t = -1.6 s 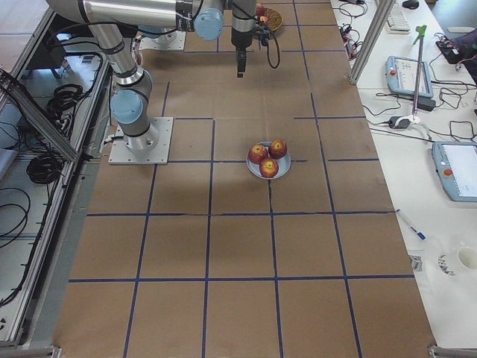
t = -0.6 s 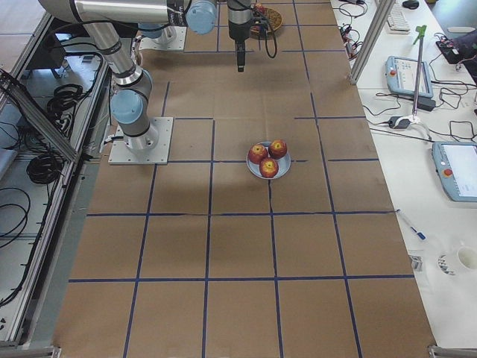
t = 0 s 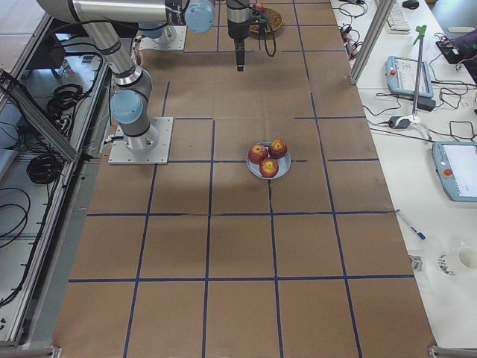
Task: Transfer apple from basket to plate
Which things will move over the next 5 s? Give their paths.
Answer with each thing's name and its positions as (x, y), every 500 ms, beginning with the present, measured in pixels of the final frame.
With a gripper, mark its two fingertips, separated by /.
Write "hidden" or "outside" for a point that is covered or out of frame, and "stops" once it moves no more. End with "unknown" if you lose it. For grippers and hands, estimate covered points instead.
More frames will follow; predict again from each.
yellow-red apple: (261, 21) (261, 21) (261, 21) (261, 21) (261, 21) (261, 21) (261, 20) (262, 19) (262, 34) (263, 49) (263, 60)
robot's left gripper: outside outside outside/(252, 1) (260, 0)/(256, 9) (264, 8)/(259, 16) (266, 19)/(261, 27) (265, 24)/(261, 31) (267, 24)/(264, 29) (267, 32)/(265, 37) (263, 54)/(262, 60) (265, 71)/(265, 77)

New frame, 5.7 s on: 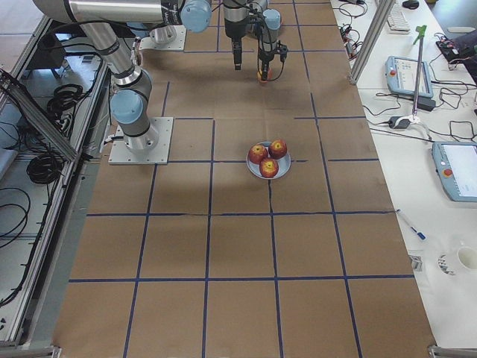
robot's left gripper: (265, 74)/(265, 81) (264, 76)/(263, 83) (265, 70)/(264, 82) (267, 45)/(266, 56) (257, 10)/(255, 20) outside/(250, 3) outside/(249, 2) stops
robot's right gripper: (237, 55)/(238, 69) (237, 55)/(238, 69) (237, 55)/(238, 69) (237, 55)/(238, 69) (237, 55)/(238, 69) (247, 53)/(246, 68) (260, 46)/(259, 60) (267, 54)/(267, 66) (270, 65)/(270, 77) (268, 71)/(268, 82) (266, 76)/(266, 84)

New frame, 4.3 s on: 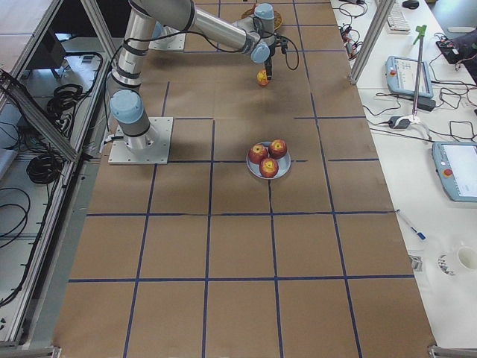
yellow-red apple: (264, 77) (265, 75) (267, 72) (270, 72) (272, 99) (277, 130) (276, 139) (273, 146) (272, 150) stops
robot's right gripper: (269, 69)/(270, 80) (265, 74)/(266, 85) (269, 73)/(269, 79) (272, 71)/(272, 78) (272, 99)/(275, 107) (275, 129)/(280, 138) (276, 142)/(281, 152) (271, 147)/(276, 156) (270, 147)/(274, 156) (268, 144)/(273, 156) (269, 134)/(277, 151)

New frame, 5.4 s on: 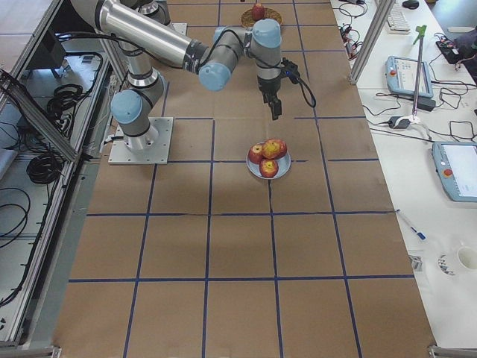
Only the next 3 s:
robot's right gripper: (267, 103)/(275, 119) (254, 66)/(257, 82) (246, 50)/(247, 65) (248, 51)/(249, 65) (249, 53)/(250, 67) stops

